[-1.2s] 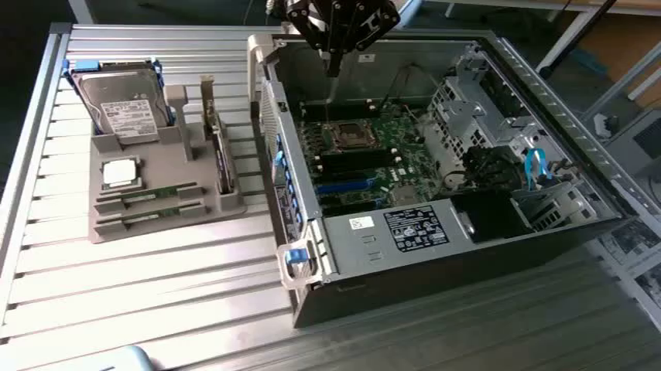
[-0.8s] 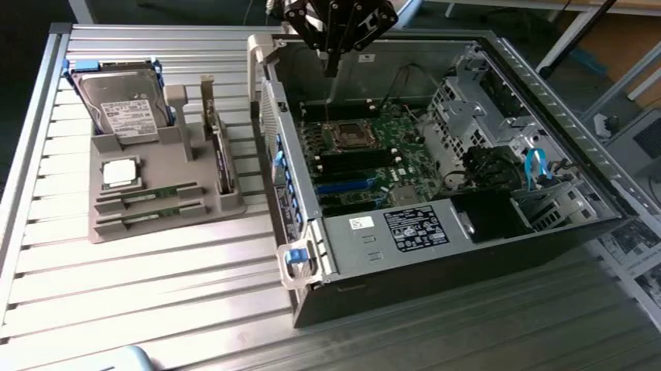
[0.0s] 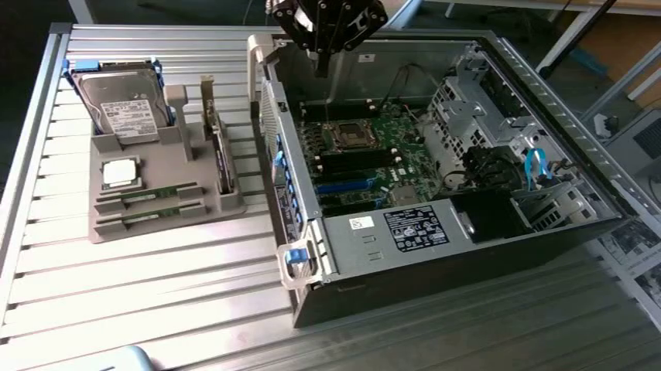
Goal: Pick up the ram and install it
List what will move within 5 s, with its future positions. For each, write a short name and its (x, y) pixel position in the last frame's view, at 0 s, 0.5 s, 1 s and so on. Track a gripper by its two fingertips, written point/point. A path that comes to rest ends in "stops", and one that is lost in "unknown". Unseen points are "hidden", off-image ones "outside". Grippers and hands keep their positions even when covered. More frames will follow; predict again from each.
gripper: (319, 73)/(318, 73) (314, 73)/(313, 73) (308, 73)/(308, 73) (304, 73)/(303, 73) (300, 73)/(299, 73) (295, 74)/(295, 74) (291, 74)/(291, 74) (287, 74)/(287, 74) (282, 74)/(282, 74) (277, 74)/(277, 74) (273, 74)/(273, 74)

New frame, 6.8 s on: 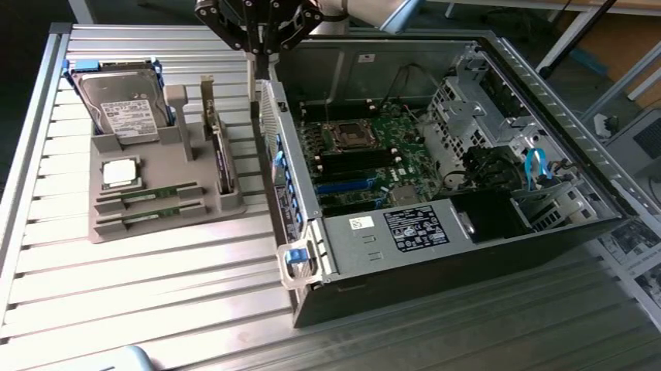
gripper: (261, 75)/(260, 75) (258, 75)/(257, 75) (255, 75)/(254, 75) (253, 75)/(253, 75) (250, 75)/(250, 75) (247, 75)/(246, 75) (244, 75)/(244, 75) (243, 75)/(242, 75) (241, 75)/(240, 75) stops

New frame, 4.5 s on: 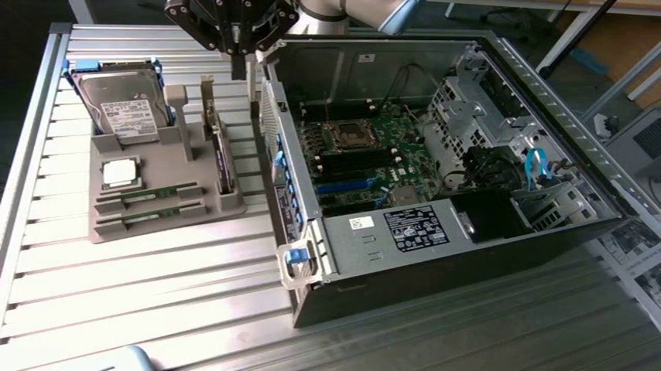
gripper: (239, 75)/(239, 75) (237, 75)/(237, 75) (235, 75)/(234, 75) (232, 75)/(231, 75) (229, 75)/(228, 75) (226, 76)/(225, 76) (223, 76)/(222, 76) (219, 76)/(219, 76) (216, 76)/(216, 76) (213, 76)/(212, 76) (209, 76)/(208, 76)

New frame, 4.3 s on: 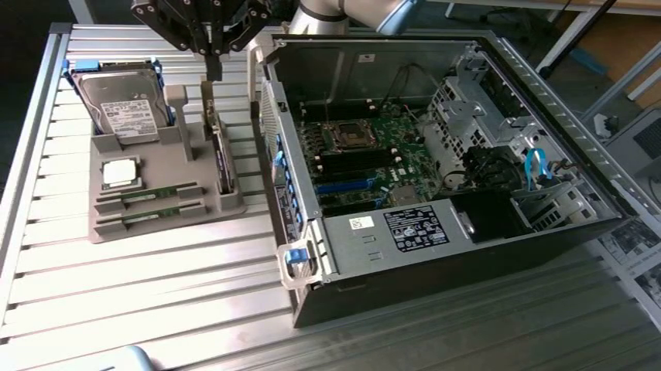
gripper: (214, 76)/(214, 76) (211, 76)/(210, 76) (205, 76)/(205, 76) (200, 76)/(199, 76) (194, 77)/(193, 77) (187, 77)/(187, 77) (182, 77)/(182, 77) (178, 77)/(178, 77) (173, 77)/(172, 77) (169, 77)/(168, 77) (165, 77)/(164, 77)

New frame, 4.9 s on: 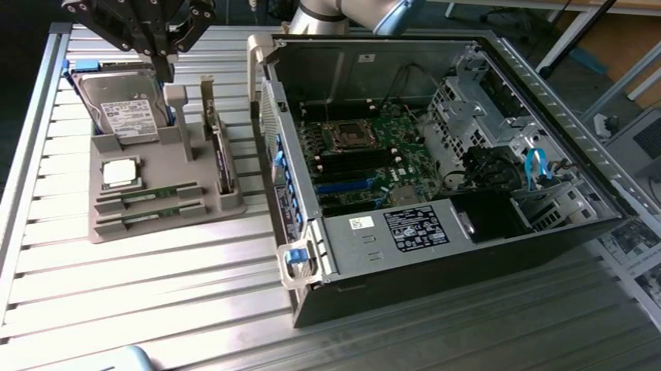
gripper: (166, 77)/(165, 77) (161, 77)/(160, 77) (155, 78)/(155, 78) (149, 78)/(148, 78) (148, 78)/(148, 78) (148, 78)/(147, 78) (148, 79)/(147, 79) stops

